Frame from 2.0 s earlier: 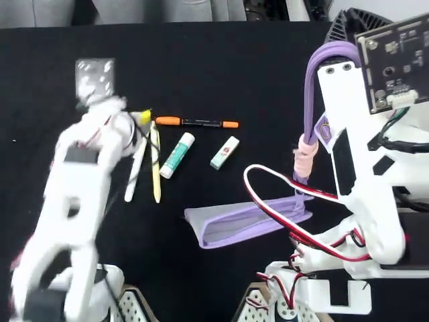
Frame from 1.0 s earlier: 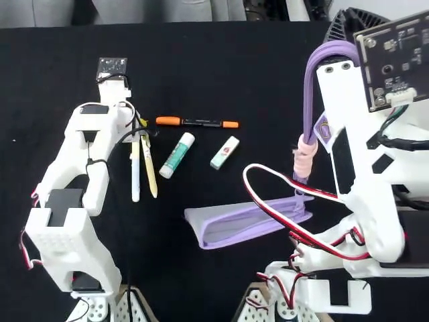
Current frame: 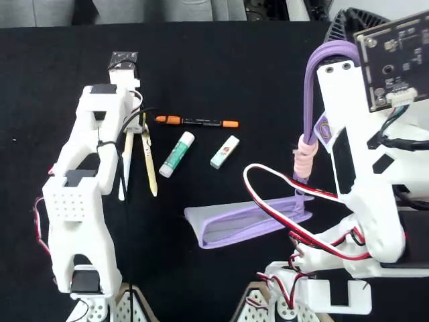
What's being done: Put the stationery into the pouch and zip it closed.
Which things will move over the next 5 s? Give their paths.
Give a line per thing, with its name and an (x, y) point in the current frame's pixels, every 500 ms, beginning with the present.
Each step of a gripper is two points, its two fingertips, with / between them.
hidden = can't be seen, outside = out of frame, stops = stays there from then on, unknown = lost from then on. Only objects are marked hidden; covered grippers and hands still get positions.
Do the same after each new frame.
white pen: (127, 160) (152, 134) (177, 109) (173, 150) (190, 183) (191, 181) (205, 199) (217, 212) (222, 210) (226, 208) (221, 227)
purple mesh zipper pouch: (247, 221) (247, 221) (247, 221) (246, 217) (249, 217) (248, 217) (247, 216) (246, 213) (244, 208) (243, 202) (247, 213)
left gripper: (128, 124)/(140, 123) (155, 97)/(171, 102) (182, 70)/(202, 81) (157, 118)/(181, 129) (180, 162)/(200, 177) (187, 165)/(205, 180) (204, 186)/(218, 204) (218, 200)/(231, 220) (224, 197)/(237, 215) (230, 194)/(244, 210) (193, 188)/(218, 214)
right gripper: (340, 11)/(350, 8) (340, 11)/(350, 8) (340, 11)/(350, 8) (335, 2)/(344, 2) (330, 0)/(339, 0) (329, 0)/(339, 0) (329, 0)/(338, 0) (327, 0)/(337, 0) (325, 0)/(334, 0) stops

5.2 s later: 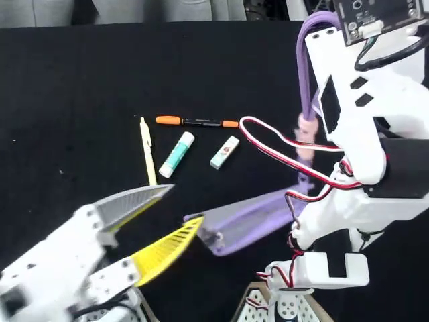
pale yellow pen: (148, 157) (148, 157) (148, 157) (148, 157) (148, 157) (149, 157) (147, 157) (160, 149) (182, 135) (229, 209) (227, 201)
left gripper: (174, 185)/(204, 217) (106, 98)/(137, 98) (121, 112)/(146, 104) (123, 128)/(143, 118) (130, 133)/(148, 125) (135, 132)/(149, 126) (136, 130)/(147, 127) (148, 112)/(164, 111) (169, 82)/(192, 85) (228, 186)/(245, 205) (212, 163)/(241, 188)
right gripper: (322, 0)/(332, 0) (322, 0)/(332, 0) (322, 0)/(332, 0) (322, 0)/(332, 0) (322, 0)/(332, 0) (322, 0)/(332, 0) (322, 0)/(332, 0) (322, 0)/(332, 0) (322, 0)/(332, 0) (322, 0)/(331, 0) (310, 0)/(320, 0)

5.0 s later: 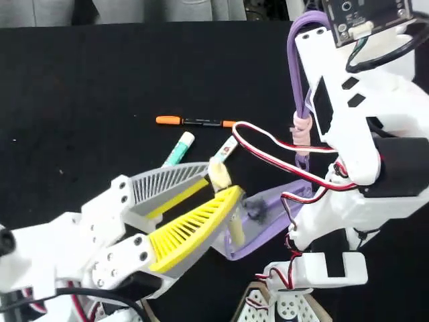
pale yellow pen: (227, 201) (251, 200) (237, 184) (244, 222) (247, 233) stops
orange and black marker: (197, 123) (197, 123) (197, 123) (197, 123) (197, 123) (197, 123) (197, 123) (199, 122) (198, 126) (199, 123) (202, 112)
white eraser in sleeve: (225, 152) (225, 152) (225, 152) (225, 152) (225, 152) (225, 152) (225, 152) (225, 152) (224, 156) (221, 161) (217, 166)
purple mesh zipper pouch: (255, 219) (249, 213) (234, 202) (256, 220) (264, 220) stops
left gripper: (212, 163)/(241, 188) (257, 175)/(275, 195) (238, 152)/(264, 177) (220, 128)/(248, 150) (134, 96)/(163, 98) (135, 103)/(159, 99) (154, 112)/(175, 104) (156, 122)/(170, 106) (157, 122)/(167, 109) (155, 101)/(165, 91) (149, 65)/(163, 55)
right gripper: (310, 0)/(320, 0) (309, 0)/(318, 0) (308, 0)/(318, 0) (309, 0)/(318, 0) (321, 0)/(331, 0) (317, 0)/(326, 0) (316, 0)/(325, 0) (316, 0)/(325, 0) (316, 0)/(325, 0) (313, 0)/(323, 0) (310, 0)/(319, 0)

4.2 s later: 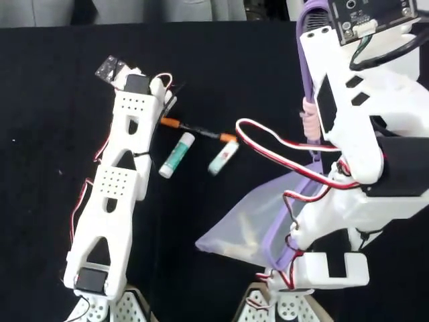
white pen: (238, 250) (238, 250) (237, 250) (236, 250) (229, 247) (229, 247) (229, 247) (228, 240) hidden hidden (233, 249)
pale yellow pen: (248, 234) (248, 234) (248, 235) (247, 234) (241, 231) (241, 231) (241, 231) (238, 228) hidden hidden (244, 235)
orange and black marker: (197, 129) (200, 119) (204, 108) (199, 113) (186, 178) (249, 208) (256, 174) (252, 178) (238, 190) (245, 200) (252, 209)
white eraser in sleeve: (223, 158) (220, 163) (216, 169) (213, 173) (213, 173) hidden hidden (213, 173) stops
green and white glue stick: (177, 155) (174, 157) (170, 158) (168, 160) (168, 160) hidden hidden (168, 160) stops
purple mesh zipper pouch: (263, 220) (263, 220) (263, 220) (262, 218) (257, 211) (256, 212) (256, 211) (249, 207) (235, 195) (246, 203) (257, 212)
left gripper: (158, 123)/(166, 112) (153, 87)/(164, 77) (147, 50)/(163, 41) (137, 35)/(156, 30) (140, 96)/(162, 105) (250, 120)/(269, 132) (237, 87)/(255, 92) (242, 135)/(257, 150) (247, 163)/(263, 176) (206, 145)/(228, 154) (165, 128)/(192, 132)
right gripper: (316, 0)/(325, 0) (312, 0)/(321, 0) (308, 0)/(317, 0) (298, 0)/(308, 0) (270, 0)/(280, 0) (270, 0)/(280, 0) (269, 0)/(280, 0) (269, 0)/(280, 0) (269, 0)/(279, 0) (281, 0)/(291, 0) (293, 0)/(303, 0)

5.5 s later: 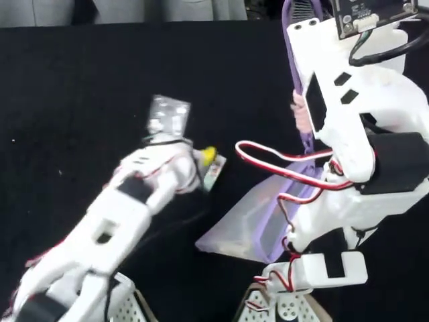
white pen: (233, 249) (233, 249) (235, 250) (232, 249) (227, 245) (215, 233) (205, 220) (200, 206) (194, 191) stops
pale yellow pen: (244, 235) (244, 235) (247, 237) (244, 236) (239, 232) (229, 217) (218, 211) (214, 201) (211, 192) (211, 193) (211, 196)
orange and black marker: (255, 213) (255, 213) (256, 215) (253, 213) (249, 209) (240, 199) hidden hidden (223, 184) stops
white eraser in sleeve: (213, 173) hidden (213, 173) (189, 136) (161, 111) (132, 134) (153, 146) (128, 133) (103, 120) (136, 105) (163, 102)
purple mesh zipper pouch: (261, 216) (261, 216) (264, 217) (259, 216) (252, 211) (236, 192) (221, 179) (215, 170) (210, 161) (212, 163) (214, 166)
left gripper: (188, 145)/(214, 148) (206, 160)/(229, 166) (209, 161)/(225, 168) (183, 123)/(203, 128) (152, 97)/(175, 100) (114, 118)/(140, 118) (135, 129)/(161, 131) (108, 118)/(132, 116) (80, 107)/(102, 100) (117, 93)/(137, 83) (146, 89)/(165, 79)
right gripper: (300, 0)/(310, 0) (300, 0)/(310, 0) (302, 0)/(312, 0) (278, 0)/(289, 0) (259, 0)/(269, 0) outside outside outside (231, 0)/(241, 0) (228, 8)/(238, 5) (226, 13)/(236, 8)

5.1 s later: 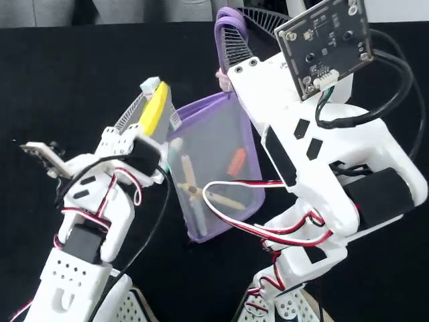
white pen: (194, 195) (194, 195) (194, 195) (194, 195) (197, 197) (205, 196) (218, 187) stops
pale yellow pen: (211, 197) (211, 196) (210, 197) (211, 197) (212, 198) (215, 201) (220, 201) stops
white eraser in sleeve: (162, 105) (161, 103) (159, 103) (152, 101) (181, 118) (207, 143) (208, 200) stops
purple mesh zipper pouch: (213, 166) (213, 166) (212, 166) (211, 166) (216, 169) (220, 172) (216, 169) stops
left gripper: (145, 91)/(164, 82) (143, 91)/(162, 82) (141, 91)/(160, 81) (135, 88)/(154, 79) (169, 107)/(189, 103) (193, 114)/(216, 119) (150, 102)/(175, 103) (69, 98)/(93, 90) (139, 127)/(162, 127) (166, 142)/(188, 143) (173, 140)/(189, 145)
right gripper: (226, 13)/(237, 8) (225, 13)/(235, 9) (211, 19)/(222, 14) (211, 19)/(222, 14) (211, 19)/(222, 14) (216, 20)/(227, 14) (238, 20)/(250, 14) (245, 17)/(257, 11) stops

